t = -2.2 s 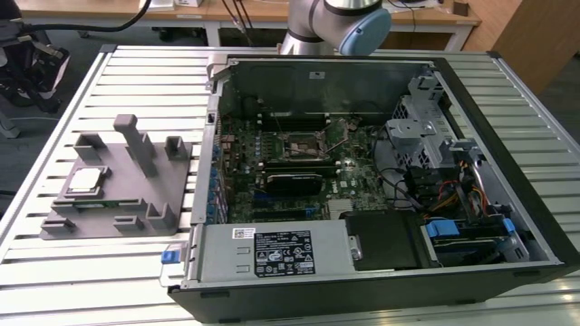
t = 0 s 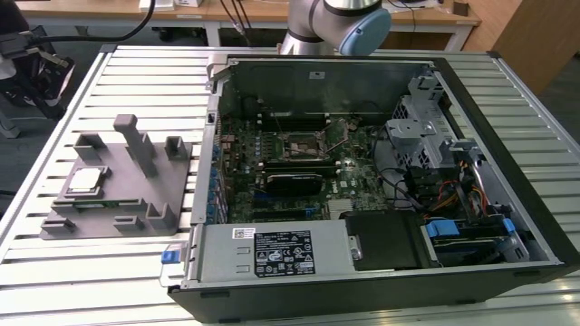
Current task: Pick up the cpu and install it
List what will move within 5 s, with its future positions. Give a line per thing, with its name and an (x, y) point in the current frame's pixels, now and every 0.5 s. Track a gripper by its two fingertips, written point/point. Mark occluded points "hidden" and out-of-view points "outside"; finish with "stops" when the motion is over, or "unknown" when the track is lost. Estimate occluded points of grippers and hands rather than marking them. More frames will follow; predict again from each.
gripper: (62, 122)/(62, 121) (63, 123)/(62, 123) (67, 124)/(60, 123) (75, 125)/(53, 124) (78, 127)/(52, 126) (80, 129)/(50, 128) (80, 131)/(49, 131) (83, 132)/(47, 132) (85, 134)/(46, 134) (86, 138)/(47, 138) (86, 141)/(47, 142)

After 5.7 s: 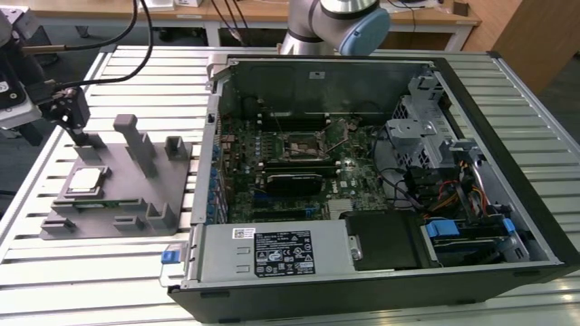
gripper: (84, 147)/(45, 148) (84, 148)/(46, 149) (86, 150)/(48, 151) (86, 151)/(49, 152) (87, 151)/(50, 152) (89, 151)/(52, 152) (90, 154)/(54, 155) (93, 158)/(57, 159) (95, 161)/(60, 162) (96, 163)/(61, 164) (98, 166)/(63, 167)

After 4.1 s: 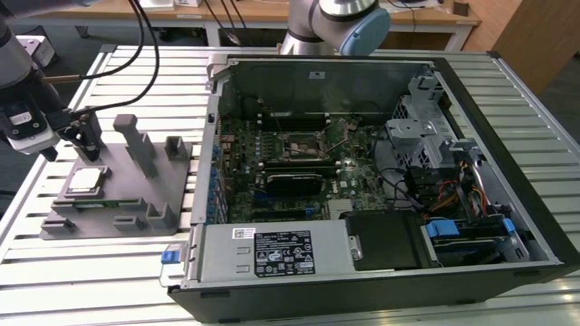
gripper: (96, 161)/(60, 163) (97, 163)/(61, 164) (98, 166)/(63, 168) (99, 168)/(65, 170) (100, 169)/(65, 170) (99, 170)/(65, 171) (99, 171)/(65, 173) (100, 173)/(66, 175) (101, 175)/(68, 176) stops

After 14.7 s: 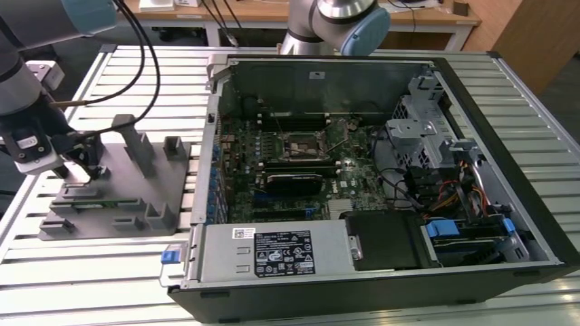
silver square CPU: (78, 174) (77, 173) (75, 171) (75, 170) (74, 170) (74, 169) (73, 168) (72, 167) (71, 166) stops
gripper: (97, 179)/(71, 179) (96, 178)/(70, 178) (95, 177)/(69, 177) (94, 176)/(68, 176) (94, 175)/(67, 175) (93, 174)/(67, 174) (92, 173)/(66, 173) (92, 171)/(65, 172) (91, 170)/(65, 171) stops

